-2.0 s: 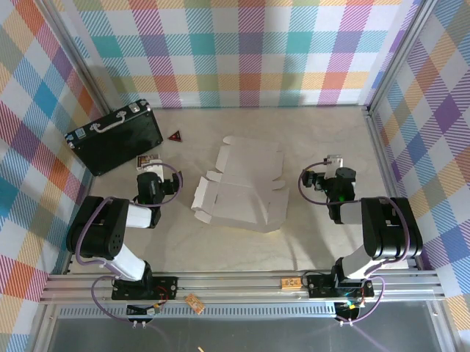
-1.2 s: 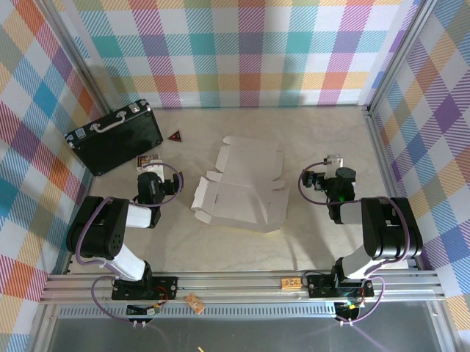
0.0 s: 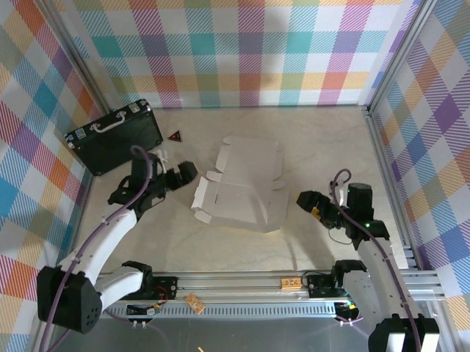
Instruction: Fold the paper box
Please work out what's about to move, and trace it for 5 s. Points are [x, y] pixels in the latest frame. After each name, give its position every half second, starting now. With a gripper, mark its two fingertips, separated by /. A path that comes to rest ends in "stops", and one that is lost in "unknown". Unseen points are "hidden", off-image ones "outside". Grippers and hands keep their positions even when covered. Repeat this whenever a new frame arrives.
white cardboard box blank: [244, 186] [244, 186] [239, 186] [241, 186] [231, 180] [230, 178] [228, 177] [229, 176] [229, 175] [227, 175] [223, 175]
robot's left gripper: [172, 179]/[193, 169] [183, 199]/[202, 192] [193, 197]/[202, 194] [199, 194]/[200, 194] [193, 196]/[194, 195] [195, 200]/[195, 199] [199, 200]/[199, 200] [202, 199]/[203, 199] [205, 201]/[205, 201] [205, 204]/[206, 204] [187, 208]/[200, 199]
robot's right gripper: [296, 199]/[310, 210] [277, 210]/[287, 216] [279, 204]/[280, 205] [280, 204]/[280, 204] [276, 199]/[287, 203] [286, 190]/[298, 194] [283, 194]/[288, 205] [257, 207]/[265, 219] [251, 200]/[258, 211] [255, 201]/[258, 205] [265, 194]/[266, 195]

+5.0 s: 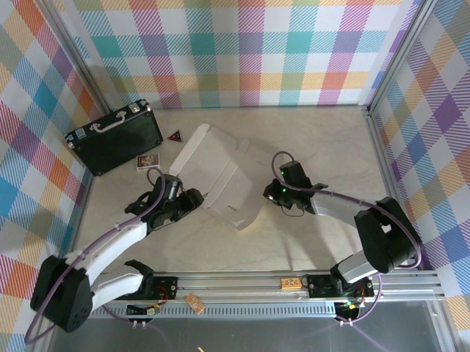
white cardboard box blank: [223, 175] [224, 149] [219, 168] [227, 167] [235, 166] [241, 165] [243, 167] [244, 169] [245, 169] [246, 166] [245, 164]
robot's left gripper: [187, 207]/[199, 198] [175, 123]/[201, 135] [222, 113]/[229, 134] [233, 132]/[234, 133] [228, 127]/[228, 128] [227, 128]/[227, 129] [215, 103]/[227, 126] [243, 109]/[250, 125] [250, 122]/[251, 123] [261, 128]/[262, 131] [178, 114]/[201, 138]
robot's right gripper: [265, 194]/[266, 195] [264, 150]/[265, 150] [268, 156]/[268, 156] [269, 157]/[269, 157] [263, 166]/[275, 153] [271, 151]/[273, 148] [272, 152]/[272, 151] [273, 151]/[273, 150] [272, 150]/[273, 150] [269, 150]/[270, 150] [272, 139]/[273, 138]

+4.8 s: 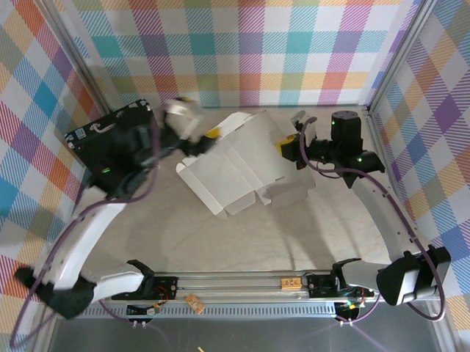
white cardboard box blank: [246, 164] [244, 163] [242, 161] [239, 159] [243, 160] [247, 161] [247, 162] [242, 158] [242, 156] [242, 154] [242, 151]
robot's left gripper: [201, 107]/[220, 129] [205, 113]/[222, 131] [207, 115]/[214, 122] [225, 125]/[225, 126] [197, 113]/[217, 135] [229, 90]/[245, 116] [240, 112]/[241, 113] [228, 110]/[228, 110] [226, 107]/[227, 108] [225, 105]/[226, 106] [226, 103]/[227, 103]
robot's right gripper: [276, 146]/[276, 146] [270, 141]/[270, 140] [268, 143]/[269, 142] [268, 141]/[268, 140] [270, 140]/[270, 139] [268, 138]/[268, 138] [267, 141]/[268, 140] [299, 150]/[314, 145] [301, 145]/[302, 145] [286, 144]/[292, 150] [286, 188]/[306, 180]

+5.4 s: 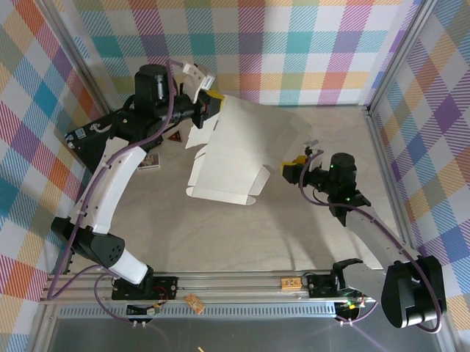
white cardboard box blank: [242, 147] [239, 139] [237, 136] [241, 140] [248, 150] [254, 156] [254, 154] [255, 152] stops
robot's left gripper: [223, 98]/[223, 99] [220, 94]/[220, 94] [219, 91]/[220, 91] [217, 94]/[218, 95] [225, 106]/[225, 106] [231, 108]/[231, 108] [213, 102]/[227, 122] [191, 135]/[207, 147] [207, 139]/[209, 140] [223, 151]/[223, 151] [165, 126]/[196, 142]
robot's right gripper: [281, 164]/[288, 160] [283, 154]/[284, 154] [266, 131]/[266, 132] [288, 158]/[315, 157] [284, 127]/[299, 99] [259, 133]/[265, 121] [264, 128]/[264, 127] [272, 125]/[272, 124] [272, 123]/[272, 123] [271, 119]/[271, 119] [273, 118]/[273, 118]

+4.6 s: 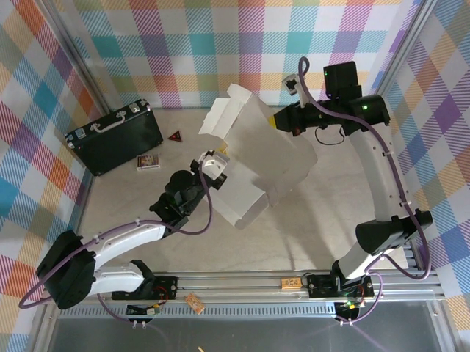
white cardboard box blank: [256, 153] [257, 148] [254, 153] [253, 149] [242, 127] [242, 125] [242, 124] [242, 127] [243, 140] [245, 154] [248, 167]
robot's left gripper: [224, 152]/[225, 152] [160, 112]/[192, 131] [218, 117]/[228, 134] [218, 120]/[219, 121] [198, 108]/[198, 109] [201, 112]/[202, 112] [200, 111]/[200, 111] [201, 111]/[202, 111] [209, 130]/[210, 130] [214, 133]/[214, 134] [205, 119]/[216, 135]
robot's right gripper: [269, 121]/[270, 121] [273, 119]/[273, 119] [272, 123]/[272, 122] [277, 123]/[290, 108] [300, 152]/[310, 149] [276, 134]/[278, 129] [272, 129]/[272, 129] [270, 131]/[278, 133] [290, 141]/[306, 106] [255, 150]/[258, 128] [260, 139]/[261, 138]

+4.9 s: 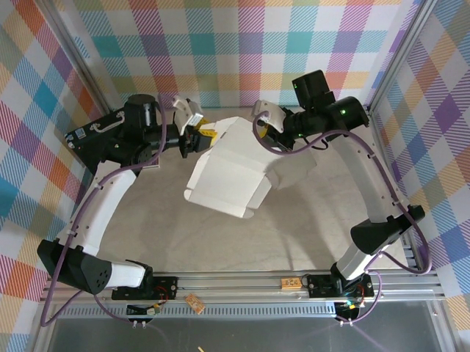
white cardboard box blank: [246, 165] [254, 173] [259, 185] [256, 196] [257, 201] [256, 210] [253, 217] [251, 208] [248, 191] stops
robot's left gripper: [213, 127]/[217, 135] [167, 117]/[185, 122] [201, 132]/[217, 149] [211, 155]/[227, 174] [223, 166]/[225, 169] [226, 168]/[226, 168] [220, 162]/[228, 172] [177, 169]/[199, 172] [178, 170]/[191, 170] [191, 169]/[202, 171] [210, 169]/[211, 169]
robot's right gripper: [259, 139]/[259, 138] [271, 137]/[271, 137] [256, 159]/[256, 158] [249, 164]/[249, 163] [248, 168]/[247, 162] [254, 177]/[254, 167] [251, 171]/[251, 171] [249, 170]/[249, 169] [245, 158]/[245, 157] stops

